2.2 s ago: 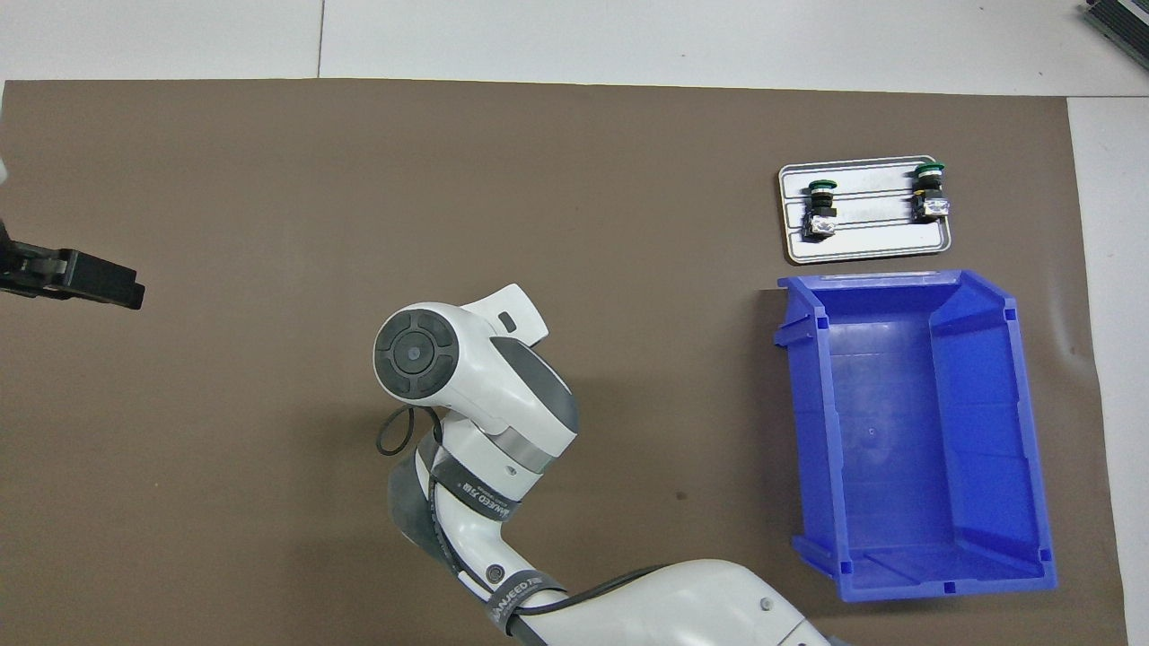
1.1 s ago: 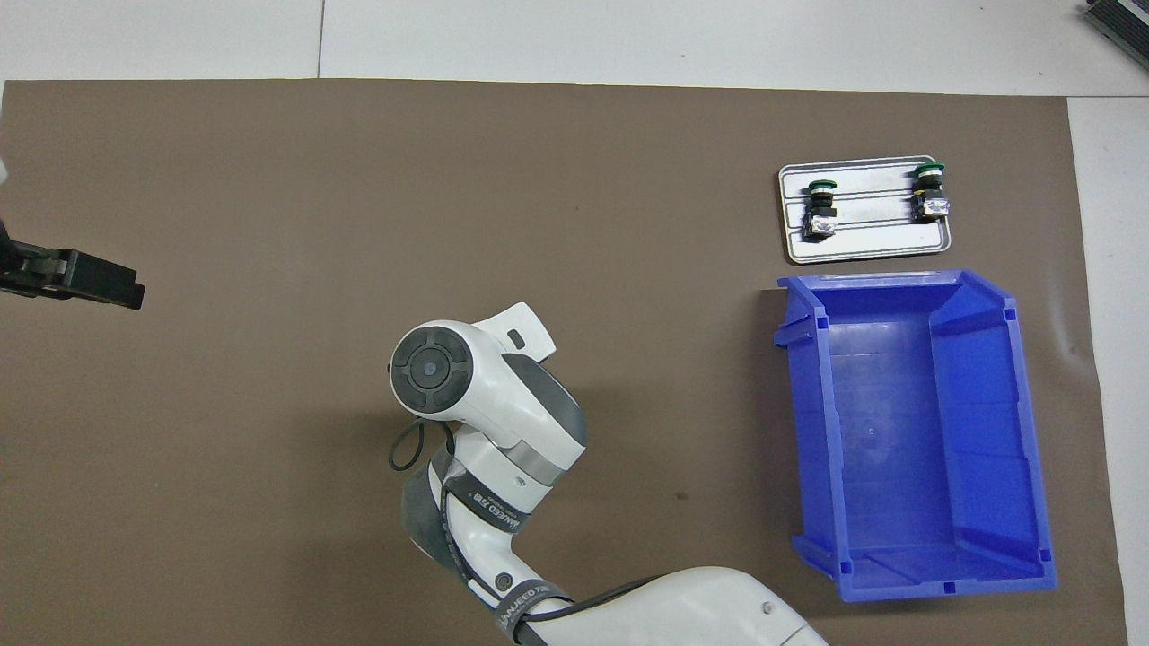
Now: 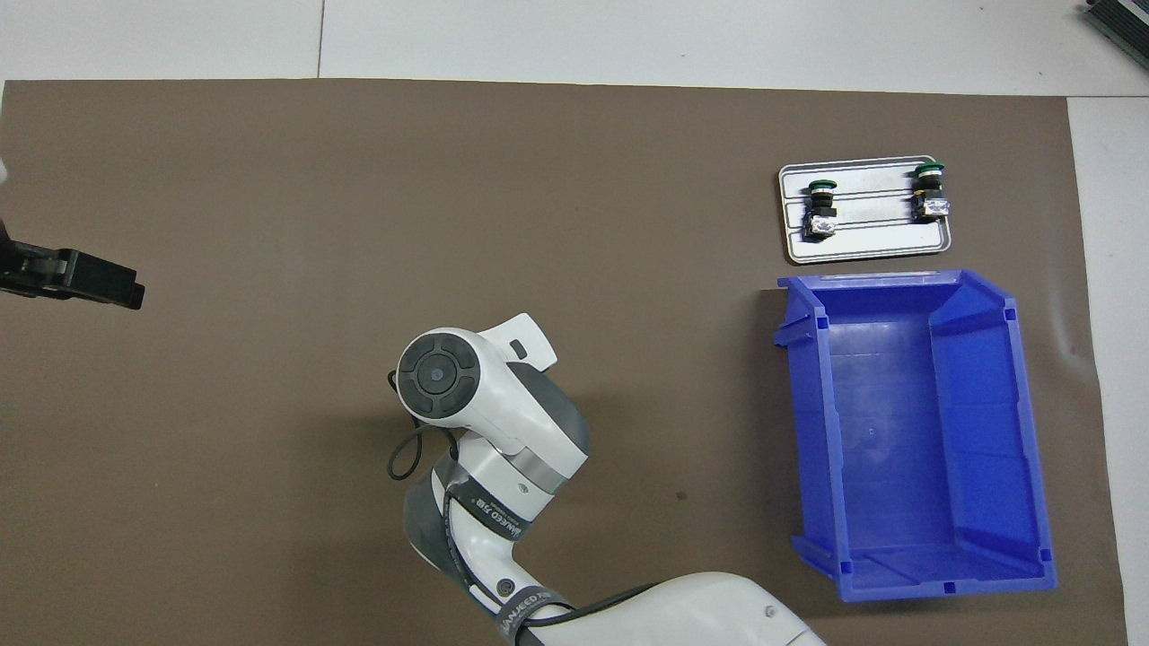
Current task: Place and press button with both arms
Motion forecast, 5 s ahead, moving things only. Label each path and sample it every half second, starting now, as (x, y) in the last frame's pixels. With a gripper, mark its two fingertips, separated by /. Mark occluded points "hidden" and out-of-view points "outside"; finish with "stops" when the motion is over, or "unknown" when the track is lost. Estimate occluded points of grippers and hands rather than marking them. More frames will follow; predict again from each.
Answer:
green push button: hidden hidden hidden hidden hidden (747, 287) (822, 284) (923, 285) (886, 321) (869, 333) (862, 337)
robot's right gripper: (520, 389)/(481, 381) (519, 390)/(486, 383) (517, 390)/(488, 384) (517, 389)/(488, 383) (536, 366)/(506, 359) (696, 306)/(661, 299) (891, 264)/(854, 256) (932, 296)/(899, 288) (894, 325)/(864, 318) (871, 332)/(842, 326) (869, 337)/(841, 332)

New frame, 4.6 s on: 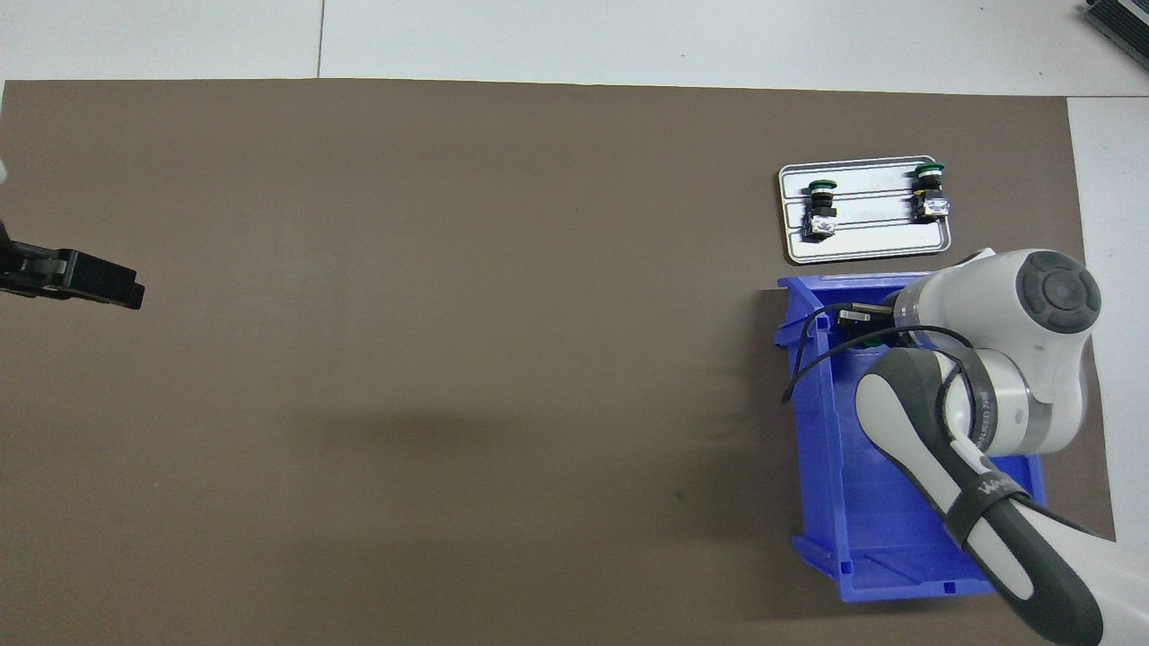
robot's right gripper: (871, 333)/(841, 327) (870, 337)/(841, 331) (880, 335)/(835, 326) (906, 324)/(846, 313) (972, 302)/(902, 287) (1047, 281)/(965, 266) (1130, 259)/(1042, 252) outside/(1108, 238) outside/(1086, 240) (1131, 253)/(1041, 254) (1127, 242)/(1031, 242)

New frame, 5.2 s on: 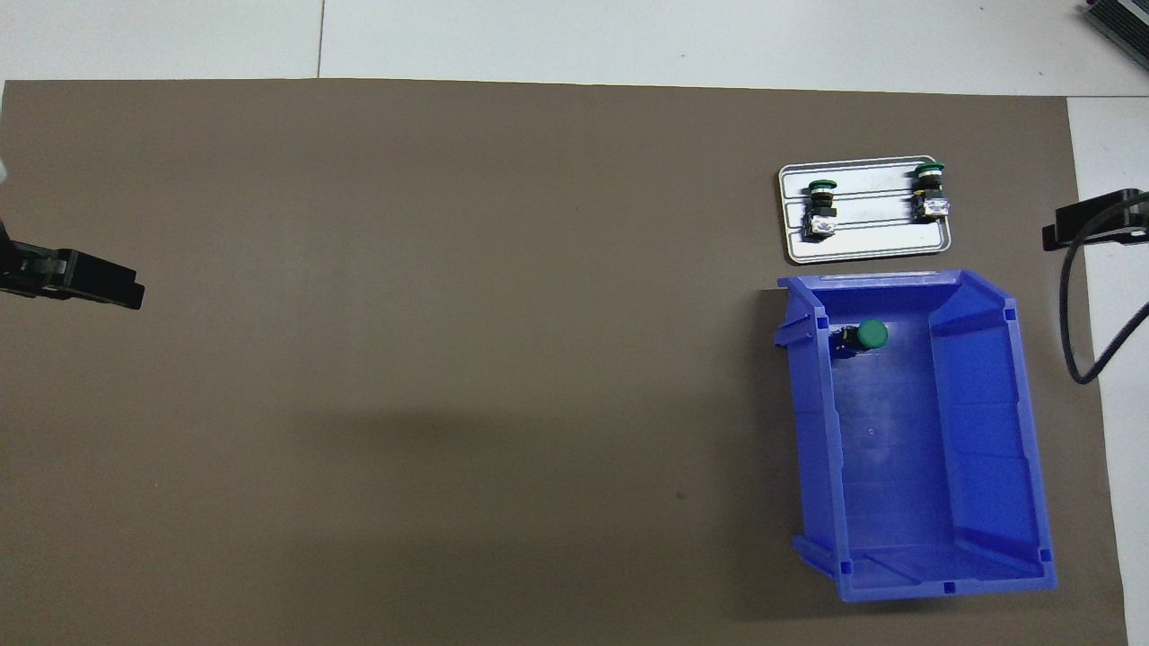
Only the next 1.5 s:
robot's right gripper: outside/(1053, 238) outside/(1057, 246) (1135, 253)/(1034, 252) (1091, 282)/(993, 280)

